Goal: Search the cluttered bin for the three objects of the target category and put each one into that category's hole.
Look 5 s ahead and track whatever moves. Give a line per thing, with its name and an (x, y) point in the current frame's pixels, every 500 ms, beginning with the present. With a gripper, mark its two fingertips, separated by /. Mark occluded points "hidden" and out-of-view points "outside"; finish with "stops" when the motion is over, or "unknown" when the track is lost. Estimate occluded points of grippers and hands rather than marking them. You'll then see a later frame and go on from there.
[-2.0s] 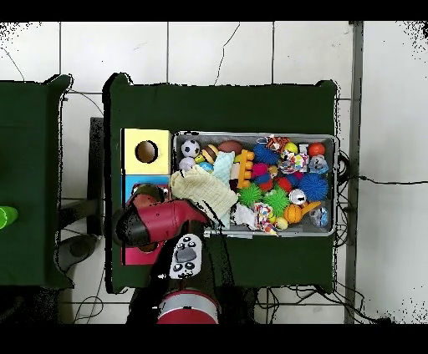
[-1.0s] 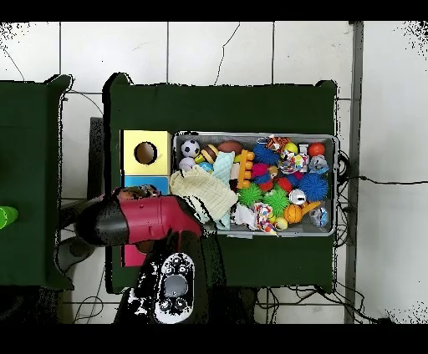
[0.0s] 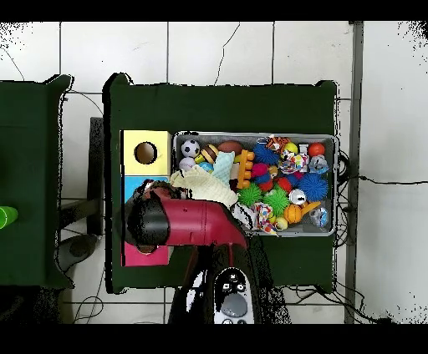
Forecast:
robot gripper: (167, 185)/(167, 196) (155, 186)/(155, 197) (151, 190)/(151, 200) (154, 190)/(154, 201) (151, 190)/(151, 201) (150, 191)/(150, 202) (152, 189)/(152, 207) (165, 187)/(165, 207) (197, 182)/(197, 202) (285, 184)/(280, 204) (314, 191)/(310, 210)

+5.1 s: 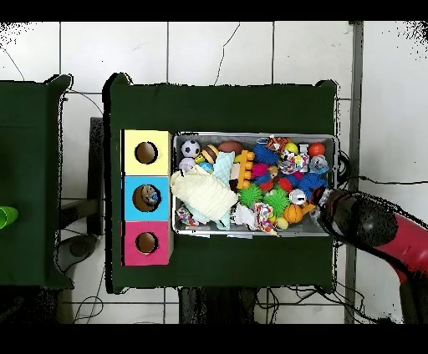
robot gripper: (317, 192)/(313, 212) (313, 202)/(311, 221) (315, 210)/(312, 228) (313, 210)/(311, 228) (311, 207)/(310, 226) (312, 204)/(311, 222) (314, 203)/(313, 222) (312, 205)/(311, 223) (306, 207)/(305, 226) (300, 208)/(299, 226) (298, 208)/(297, 227)

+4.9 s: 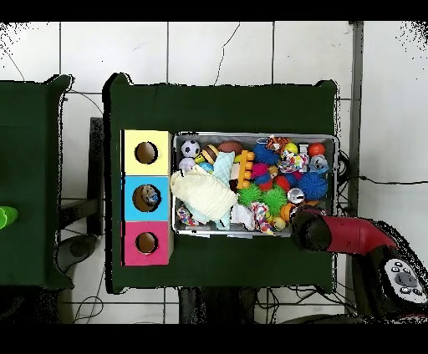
robot gripper: (298, 208)/(296, 226) (299, 208)/(298, 227) (302, 209)/(301, 227) (304, 211)/(303, 228) (306, 212)/(305, 229) (308, 214)/(306, 230) (309, 217)/(307, 230) (307, 218)/(305, 228) (303, 219)/(302, 229) (299, 219)/(298, 229) (289, 213)/(287, 223)

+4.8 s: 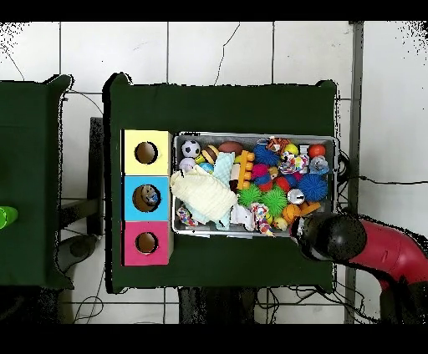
robot gripper: (298, 219)/(297, 229) (274, 204)/(273, 215) (222, 197)/(221, 208) (171, 195)/(171, 205) (148, 196)/(148, 206) (151, 194)/(151, 205) (143, 195)/(143, 206) (141, 195)/(141, 206) (146, 193)/(146, 204) stops

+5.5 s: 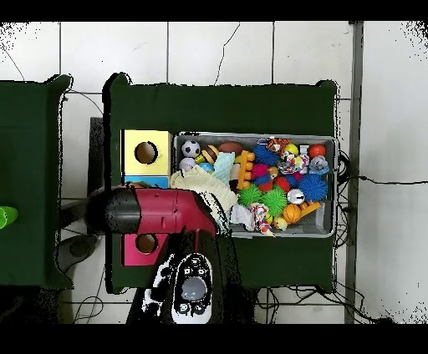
robot gripper: (148, 190)/(148, 200) (145, 188)/(145, 198) (145, 184)/(145, 202) (152, 180)/(152, 200) (201, 168)/(198, 188) (294, 162)/(286, 181) (324, 161)/(318, 179) (317, 154)/(312, 173) (314, 151)/(310, 169) (312, 152)/(308, 171) (308, 155)/(304, 174)

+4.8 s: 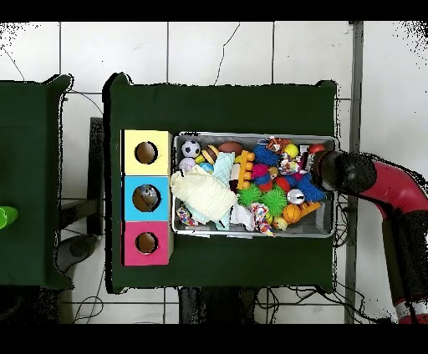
robot gripper: (308, 155)/(305, 174) (309, 154)/(306, 173) (312, 151)/(309, 170) (314, 150)/(311, 169) (308, 156)/(305, 174) (313, 160)/(312, 179) (316, 160)/(315, 179) (311, 161)/(311, 180) (309, 163)/(308, 180) (313, 165)/(313, 178) (317, 166)/(316, 177)

